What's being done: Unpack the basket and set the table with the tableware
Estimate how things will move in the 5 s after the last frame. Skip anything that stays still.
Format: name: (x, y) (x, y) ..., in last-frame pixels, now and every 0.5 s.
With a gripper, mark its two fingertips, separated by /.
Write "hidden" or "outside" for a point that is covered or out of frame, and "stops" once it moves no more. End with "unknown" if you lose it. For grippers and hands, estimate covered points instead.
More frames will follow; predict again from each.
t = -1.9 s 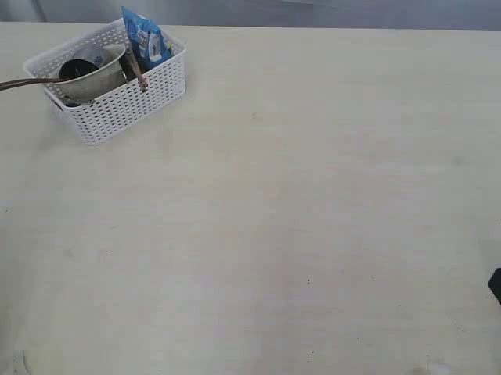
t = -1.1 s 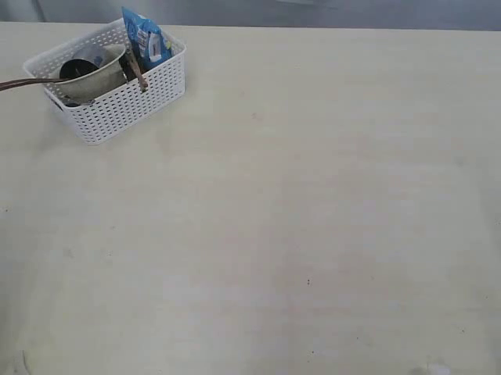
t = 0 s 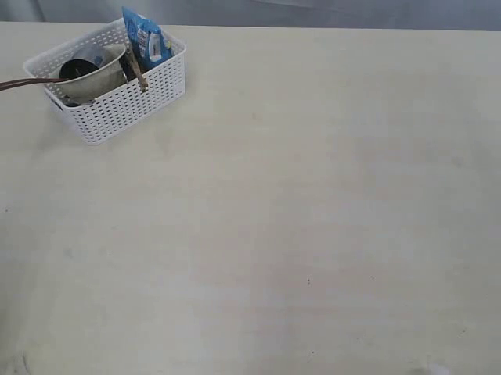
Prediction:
blue snack bag: (148, 44) (148, 44) (148, 44) (148, 44) (148, 44) (148, 43) (148, 42) (149, 41) (146, 28) (144, 9) (251, 9)
robot's right gripper: outside (162, 37)/(202, 14) (140, 23)/(180, 6) (137, 31)/(176, 16) (134, 41)/(173, 26) (147, 41)/(163, 35) (149, 41)/(161, 36) (154, 38)/(156, 38) (148, 11)/(149, 11) outside outside

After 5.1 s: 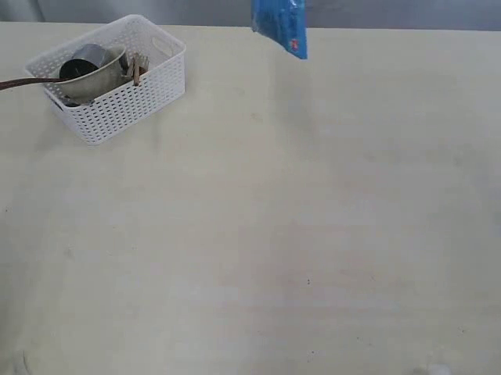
blue snack bag: (279, 9) (306, 80) (321, 120) (325, 130) (328, 133) (328, 133) (331, 134) (339, 136) stops
robot's right gripper: outside (347, 29)/(347, 29) (349, 91)/(349, 92) (358, 113)/(360, 114) (365, 41)/(367, 42) (328, 116)/(328, 116) (324, 133)/(324, 133) (338, 135)/(338, 135) (343, 136)/(343, 136) (333, 108)/(333, 108) (279, 74)/(279, 73)

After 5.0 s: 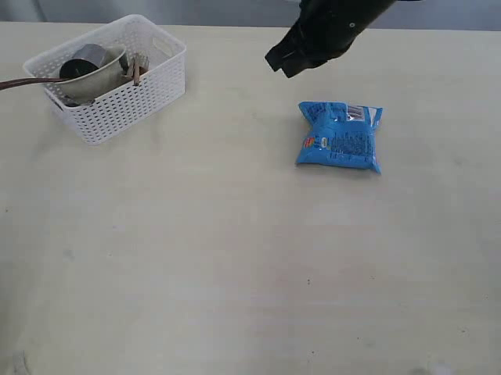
robot's right gripper: (283, 74)/(284, 74) (180, 71)/(209, 50) (115, 52)/(143, 25) (107, 75)/(132, 49) (112, 89)/(136, 64) (117, 77)/(130, 64) (117, 77)/(130, 64) (118, 78)/(131, 65) (122, 70)/(128, 65) (122, 70)/(128, 65) (116, 53)/(121, 49)

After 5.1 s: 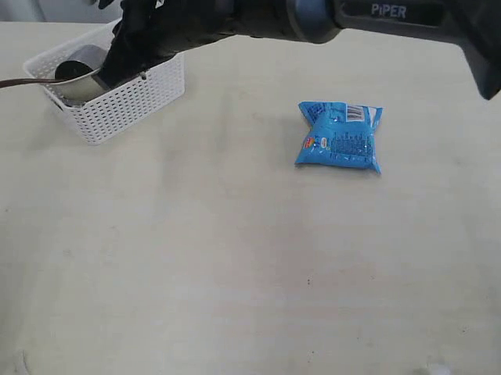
wooden chopstick: hidden (141, 59) (142, 48) (139, 19) (252, 14) (351, 9) hidden (369, 164) (370, 227) (354, 255) (323, 283)
robot's right gripper: (115, 50)/(119, 46) (125, 37)/(129, 33) (139, 17)/(142, 14) outside outside outside (361, 69)/(367, 67) (344, 140)/(350, 139) (373, 217)/(378, 216) (384, 252)/(389, 251) (371, 292)/(371, 292)

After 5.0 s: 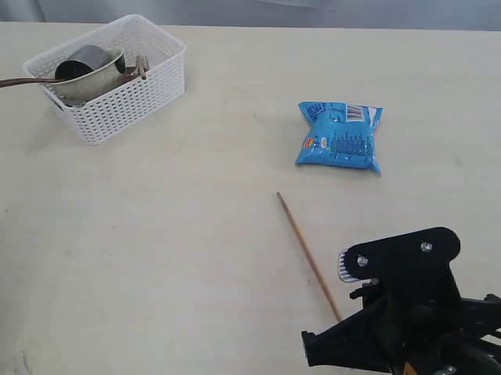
wooden chopstick: (323, 283) (243, 301) (213, 307) (214, 307) (216, 307) (218, 306) (259, 298) (310, 288) stops
robot's right gripper: (371, 292)/(371, 292) (276, 272)/(276, 272) (222, 276)/(222, 276) (176, 304)/(176, 304) (178, 304)/(178, 304) (195, 278)/(195, 278) (220, 246)/(220, 246) (264, 156)/(264, 156) (383, 77)/(383, 77) (387, 158)/(387, 158) (318, 251)/(318, 251)

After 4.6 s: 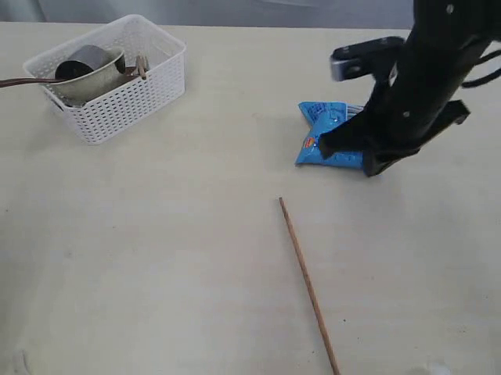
robot's right gripper: (372, 169)/(372, 169) (313, 250)/(313, 250) (182, 102)/(226, 79) (131, 81)/(167, 64) (122, 80)/(157, 65) (140, 71)/(165, 62) (143, 75)/(167, 66) (135, 58)/(164, 44) (146, 87)/(171, 71) (141, 77)/(157, 67) (150, 69)/(154, 66)

